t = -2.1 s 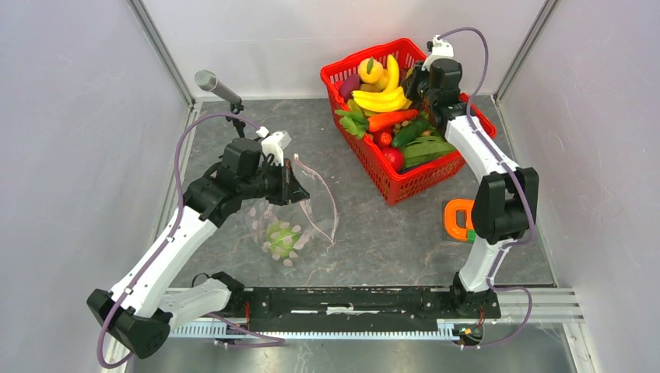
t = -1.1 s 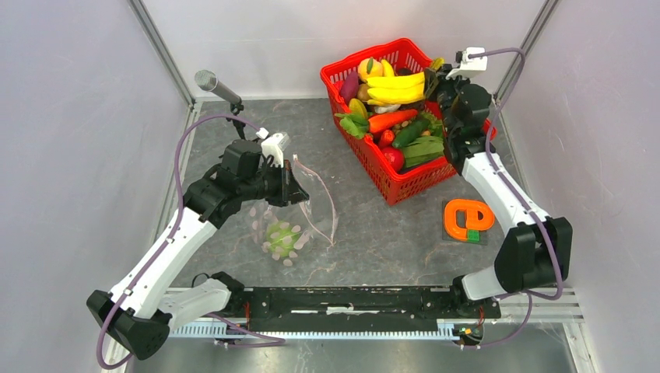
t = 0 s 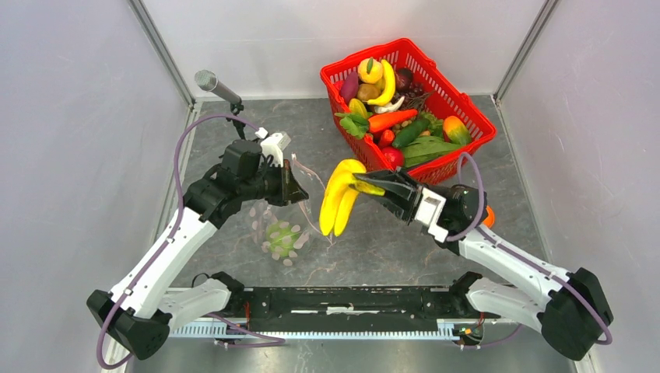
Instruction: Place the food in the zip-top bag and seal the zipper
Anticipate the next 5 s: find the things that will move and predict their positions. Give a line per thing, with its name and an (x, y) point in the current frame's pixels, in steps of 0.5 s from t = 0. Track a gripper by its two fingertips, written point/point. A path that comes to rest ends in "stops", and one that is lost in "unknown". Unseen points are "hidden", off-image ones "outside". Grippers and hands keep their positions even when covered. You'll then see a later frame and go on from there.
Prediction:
yellow banana bunch: (341, 195) (324, 205) (322, 186) (324, 183) (316, 193) (308, 199) (293, 205) (284, 212) (277, 218) (283, 210) (301, 183)
clear zip-top bag: (293, 215) (293, 215) (293, 215) (291, 214) (288, 214) (286, 214) (286, 213) (284, 212) (286, 213) (291, 207) (303, 186)
light green cabbage: (282, 239) (282, 239) (282, 239) (282, 240) (283, 242) (286, 245) (288, 246) (287, 247) (283, 249) (293, 240) (325, 212)
robot's left gripper: (307, 195)/(307, 195) (309, 197)/(309, 197) (307, 200)/(307, 200) (308, 197)/(308, 197) (307, 195)/(307, 195) (307, 191)/(307, 191) (306, 191)/(306, 191) (299, 186)/(299, 186) (294, 187)/(294, 187) (295, 186)/(295, 186) (285, 178)/(285, 178)
robot's right gripper: (350, 182)/(352, 176) (330, 195)/(331, 190) (326, 177)/(328, 173) (328, 173)/(329, 170) (315, 173)/(318, 169) (320, 164)/(323, 161) (306, 165)/(310, 163) (294, 179)/(302, 172) (313, 165)/(334, 146) (318, 182)/(328, 173) (324, 166)/(324, 166)

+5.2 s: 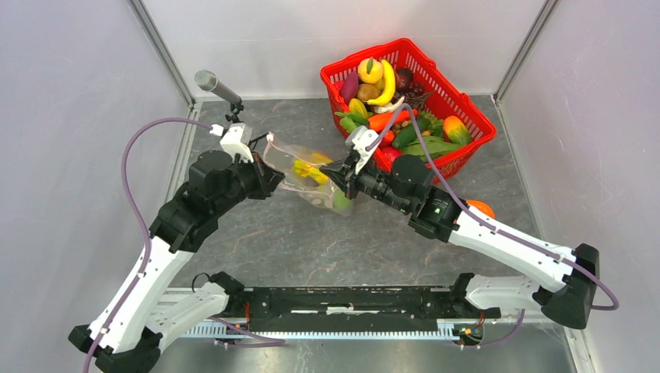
yellow banana bunch: (310, 170) (269, 217) (277, 217) stops
orange carrot with green leaves: (379, 122) (379, 122) (379, 122) (379, 122) (379, 122) (379, 122) (379, 121) (379, 121) (387, 124) (393, 127) (362, 144)
clear zip-top bag: (309, 176) (286, 211) (292, 209) stops
light green cabbage: (340, 199) (284, 247) stops
robot's left gripper: (282, 173)/(282, 173) (288, 175)/(288, 175) (294, 180)/(294, 180) (300, 181)/(300, 181) stops
robot's right gripper: (321, 166)/(321, 166) (322, 175)/(322, 175) (326, 171)/(339, 160) (367, 127)/(394, 115) (392, 104)/(417, 108) (392, 101)/(410, 116) (388, 108)/(403, 122) (386, 108)/(396, 119) (398, 110)/(403, 116) (409, 103)/(416, 106) (370, 115)/(377, 110)

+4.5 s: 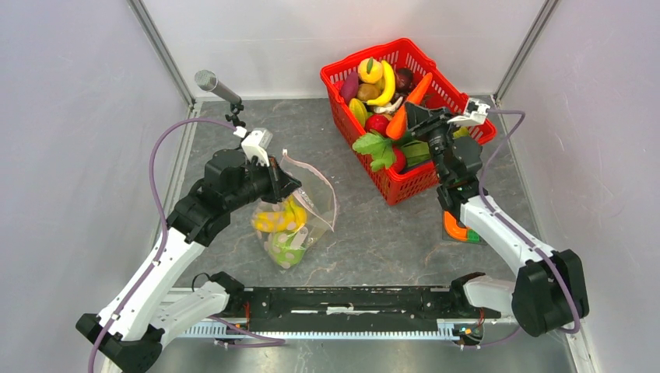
orange carrot with green leaves: (394, 127) (359, 145) (335, 164) (316, 171) (318, 185) (319, 188) (315, 191) (311, 192) (308, 211) stops
robot's right gripper: (408, 102)/(415, 105) (365, 118)/(372, 113) (335, 143)/(341, 135) (306, 153)/(311, 144) (313, 178)/(318, 168) (315, 185)/(320, 175) (313, 188)/(321, 169) (297, 179)/(303, 164) (298, 188)/(305, 169) (312, 188)/(319, 168) (363, 132)/(390, 117)

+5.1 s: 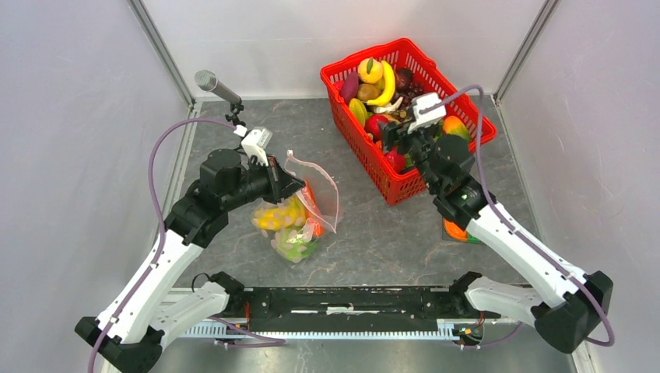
dark green cucumber: (412, 132) (412, 132) (410, 131) (409, 130) (411, 130) (415, 126) (409, 127) (402, 120) (401, 123) (403, 125) (409, 124)
robot's right gripper: (379, 121)/(407, 111) (404, 117)/(429, 117) (394, 124)/(415, 131) (391, 126)/(413, 135) (399, 126)/(415, 136) (410, 123)/(418, 130) (406, 128)/(415, 132) (396, 121)/(405, 120) (399, 121)/(412, 119) (395, 133)/(410, 131) (401, 133)/(413, 131)

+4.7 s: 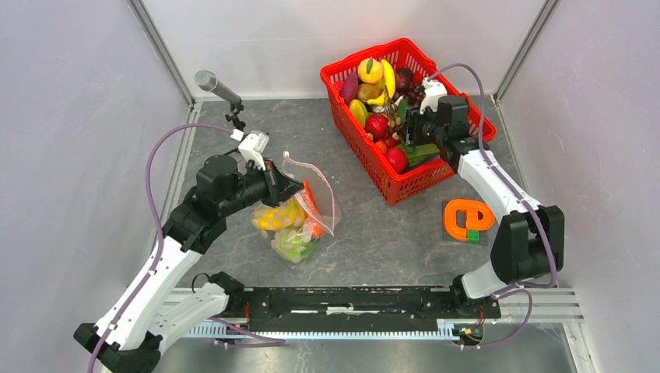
dark green cucumber: (404, 126) (414, 122) (415, 113) (391, 127) (365, 156) (342, 175) (336, 184) (333, 192) (330, 197) (332, 195) (334, 206)
robot's left gripper: (303, 184)/(303, 184) (303, 184)/(303, 184) (303, 184)/(303, 184) (303, 184)/(303, 184) (304, 183)/(304, 183) (304, 183)/(304, 183) (304, 184)/(304, 184) (304, 184)/(304, 184) (304, 184)/(304, 184) (313, 188)/(313, 188) (319, 191)/(319, 191)
robot's right gripper: (400, 132)/(412, 129) (410, 130)/(423, 128) (408, 125)/(421, 122) (388, 138)/(396, 131) (363, 172)/(367, 160) (343, 185)/(347, 174) (330, 198)/(338, 190) (327, 205)/(335, 196) (328, 204)/(337, 196) (331, 207)/(340, 196) (334, 215)/(342, 205)

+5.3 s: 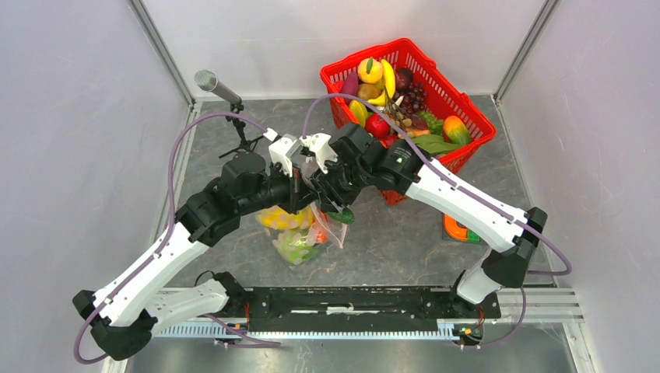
robot's left gripper: (320, 194)/(320, 194) (309, 187)/(309, 187) (310, 185)/(310, 185) (312, 184)/(312, 184) (314, 186)/(314, 186) (317, 189)/(317, 189) (327, 194)/(327, 194) (325, 193)/(325, 193) (324, 192)/(324, 192) (321, 191)/(321, 191) (319, 186)/(319, 186)
robot's right gripper: (323, 209)/(331, 198) (325, 212)/(338, 189) (331, 216)/(342, 197) (337, 211)/(340, 207) (336, 197)/(339, 192) (332, 208)/(333, 200) (326, 202)/(326, 195) (322, 199)/(322, 192) (315, 200)/(315, 193) (320, 203)/(318, 196) (313, 202)/(311, 189)

